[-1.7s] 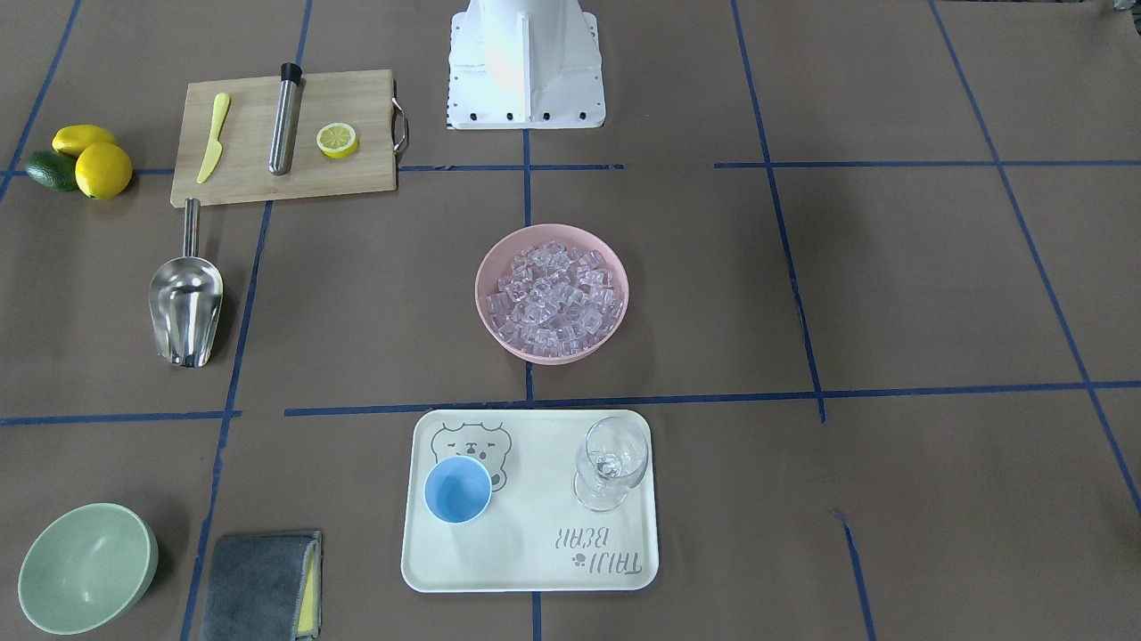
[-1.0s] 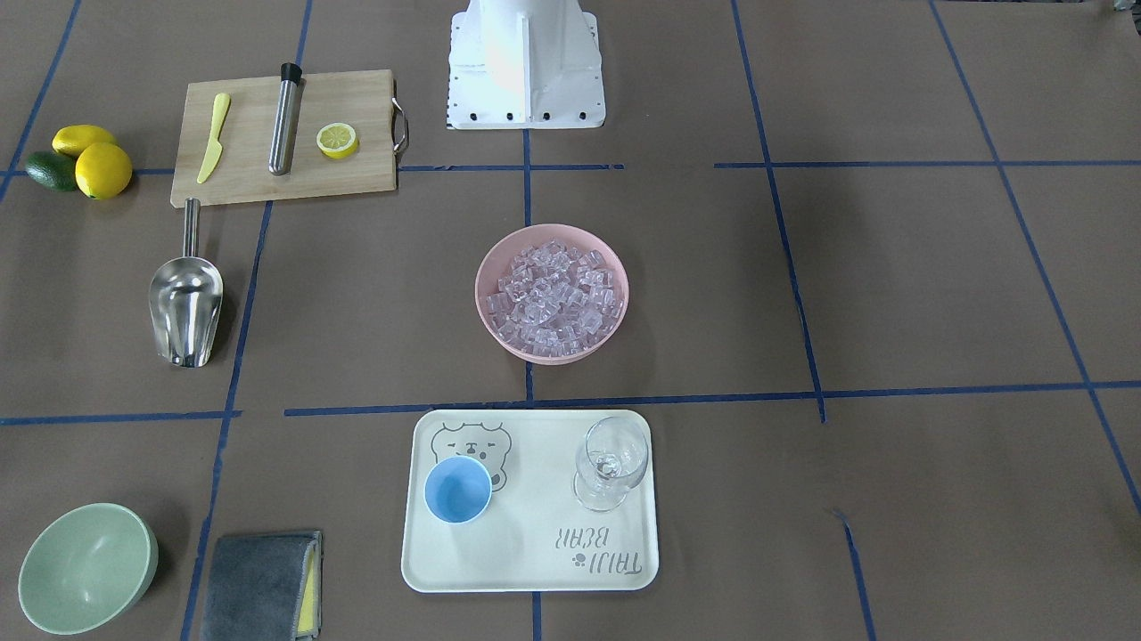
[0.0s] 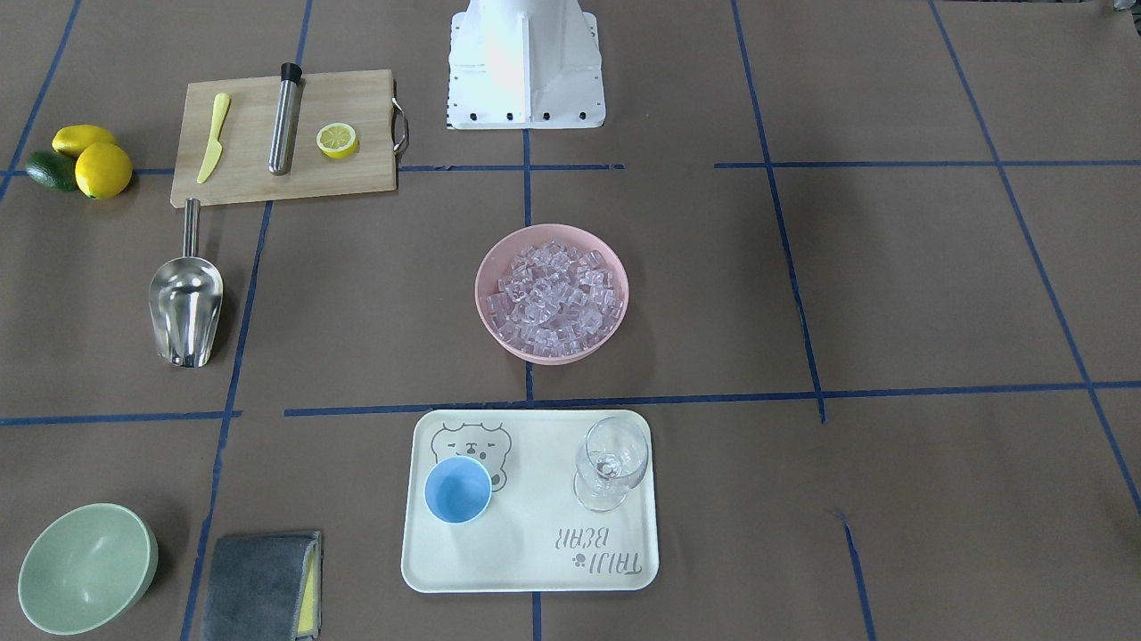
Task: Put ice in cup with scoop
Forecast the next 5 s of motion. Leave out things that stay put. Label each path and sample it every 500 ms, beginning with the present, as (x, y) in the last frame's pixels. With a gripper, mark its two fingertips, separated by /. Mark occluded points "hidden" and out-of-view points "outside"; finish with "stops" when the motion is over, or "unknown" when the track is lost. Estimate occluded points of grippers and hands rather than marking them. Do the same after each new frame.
robot's left gripper: outside outside outside (1042, 286)/(982, 239) (848, 293)/(820, 236) (705, 303)/(693, 248) (664, 312)/(654, 259) (658, 324)/(647, 273) stops
robot's right gripper: outside outside outside outside outside (7, 251)/outside (48, 237)/outside (98, 224)/(29, 245) (160, 213)/(92, 226) (222, 229)/(155, 232) (233, 233)/(171, 229)

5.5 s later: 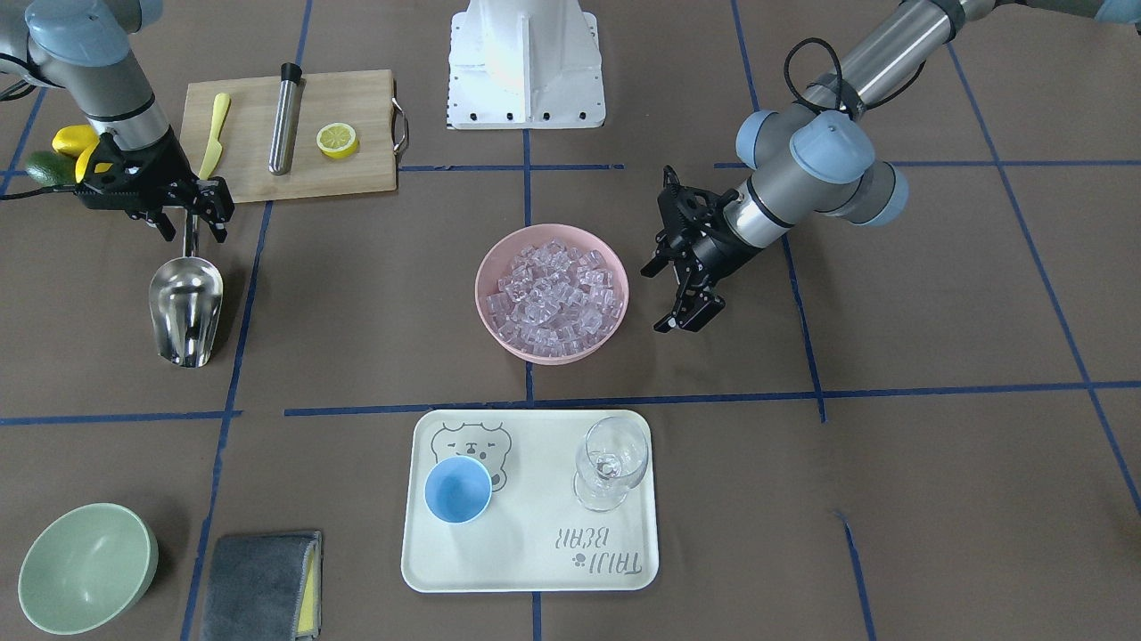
metal scoop: (185, 297) (184, 288) (185, 279) (258, 275) (331, 270) (395, 263) (428, 246) (450, 239) (465, 241) (480, 242) (489, 245)
robot's right gripper: (222, 238)/(172, 237) (193, 227)/(177, 228) (191, 213)/(175, 216) (218, 212)/(203, 217) (305, 206)/(290, 213) (357, 199)/(343, 208) (369, 178)/(356, 188) (382, 174)/(371, 185) (405, 177)/(396, 190) (414, 182)/(407, 195) (425, 186)/(418, 199)

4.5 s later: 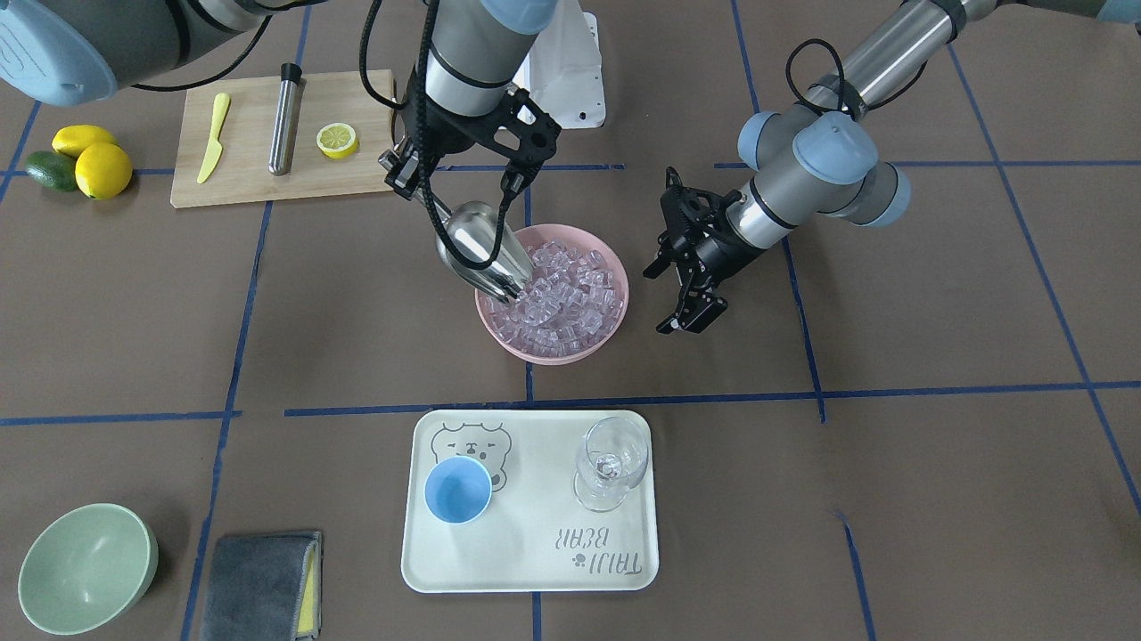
metal scoop: (480, 242) (489, 245) (499, 249) (506, 252) (507, 256) (508, 260) (512, 263) (518, 265) (523, 267) (524, 260) (495, 274)
clear ice cubes: (558, 288) (558, 288) (558, 288) (558, 288) (560, 287) (561, 285) (563, 286) (565, 288) (567, 290) (563, 285) (529, 300)
robot's right gripper: (414, 182)/(407, 195) (424, 186)/(418, 199) (436, 188)/(430, 201) (447, 204)/(442, 217) (447, 220)/(441, 232) (434, 224)/(428, 236) (445, 233)/(438, 245) (452, 236)/(446, 248) (454, 233)/(447, 245) (454, 230)/(445, 241) (430, 225)/(421, 237)

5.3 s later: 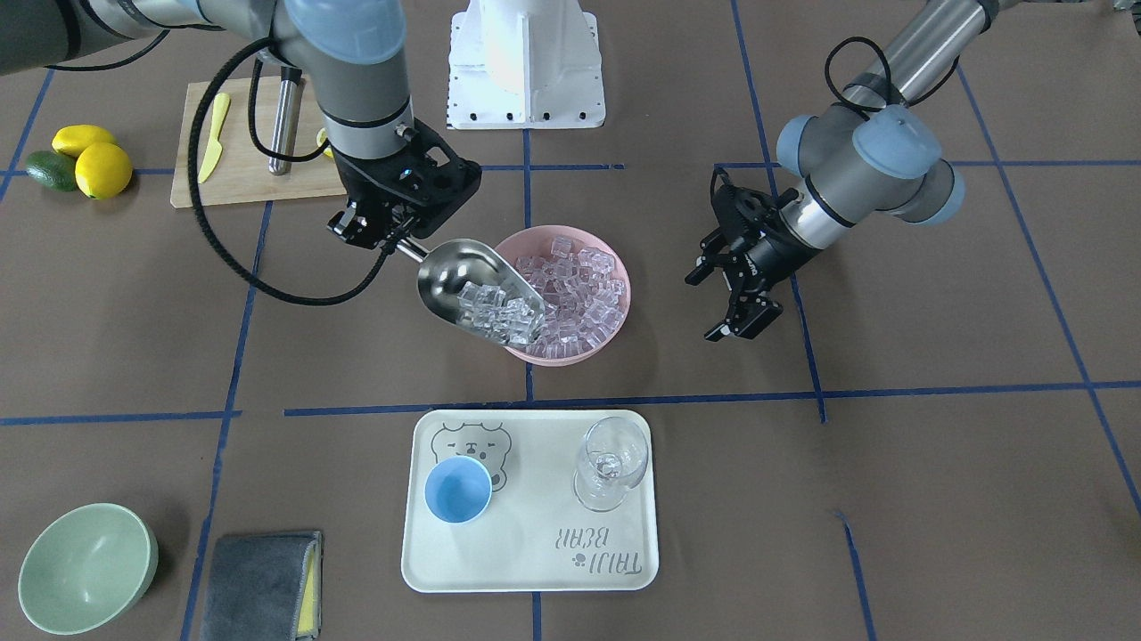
metal scoop: (471, 287) (438, 343) (415, 390) (415, 419) (400, 423) (378, 413) (364, 406) (367, 402) (271, 368) (175, 333) (135, 313)
clear ice cubes: (501, 315) (462, 371) (436, 419) (439, 447) (447, 469) (456, 484) stops
robot's left gripper: (722, 342)/(702, 291) (775, 345)/(751, 292) (779, 345)/(755, 292) (778, 345)/(755, 292) (778, 345)/(754, 292) (777, 344)/(754, 291) (777, 343)/(753, 290) (789, 349)/(763, 295) (852, 361)/(818, 306) (943, 375)/(902, 322) (1047, 376)/(991, 324)
robot's right gripper: (393, 241)/(381, 252) (363, 292)/(348, 302) (363, 323)/(347, 333) (364, 333)/(348, 343) (339, 329)/(323, 341) (310, 326)/(294, 338) (292, 321)/(277, 335) (297, 317)/(282, 330) (251, 291)/(232, 299) (194, 246)/(174, 247) (151, 238)/(133, 238)

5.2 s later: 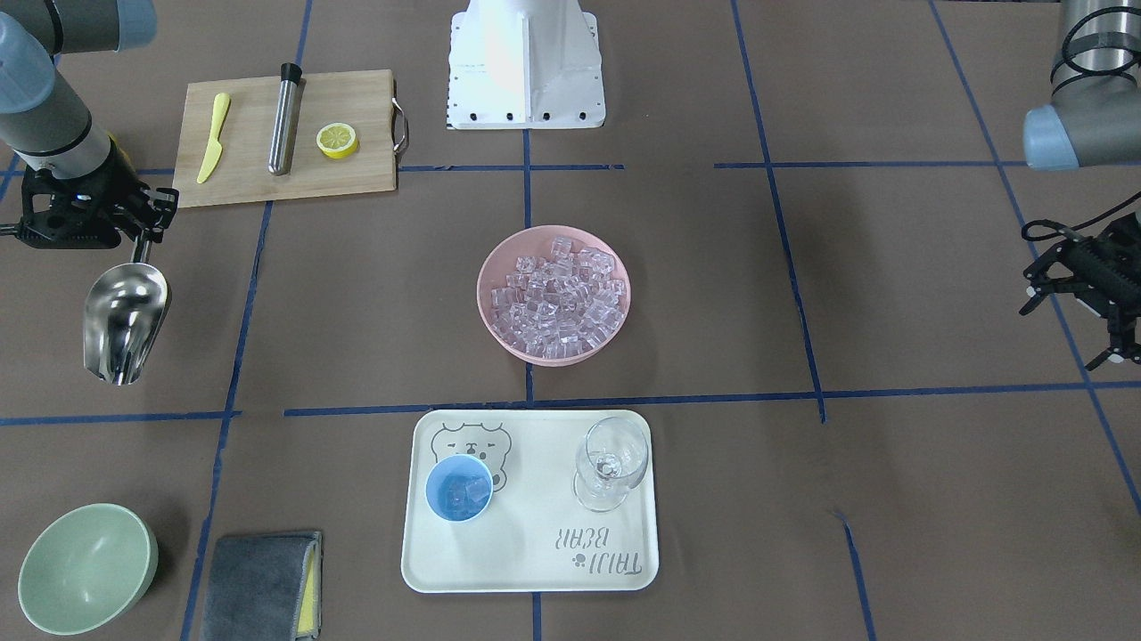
metal scoop: (127, 308) (155, 303) (163, 301) (168, 299) stops
robot's left gripper: (1085, 366)/(1024, 316) (1123, 336)/(1059, 292) (1124, 333)/(1060, 289) (1123, 333)/(1060, 289) (1124, 333)/(1060, 289) (1125, 334)/(1061, 290) outside/(1109, 287) outside outside outside outside
robot's right gripper: (157, 236)/(140, 236) (179, 239)/(164, 239) (187, 233)/(172, 234) (189, 233)/(174, 233) (200, 230)/(184, 230) (224, 224)/(169, 224) (196, 212)/(126, 212) (102, 209)/(26, 212) (2, 219)/outside outside outside

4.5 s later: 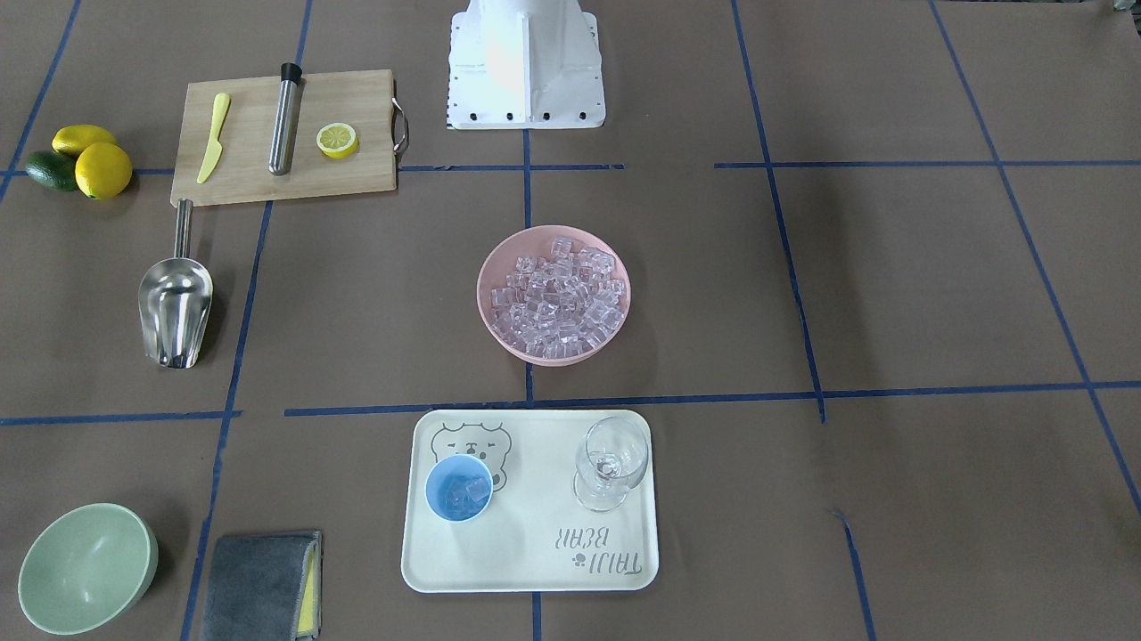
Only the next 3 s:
robot's left gripper: outside outside outside outside outside stops

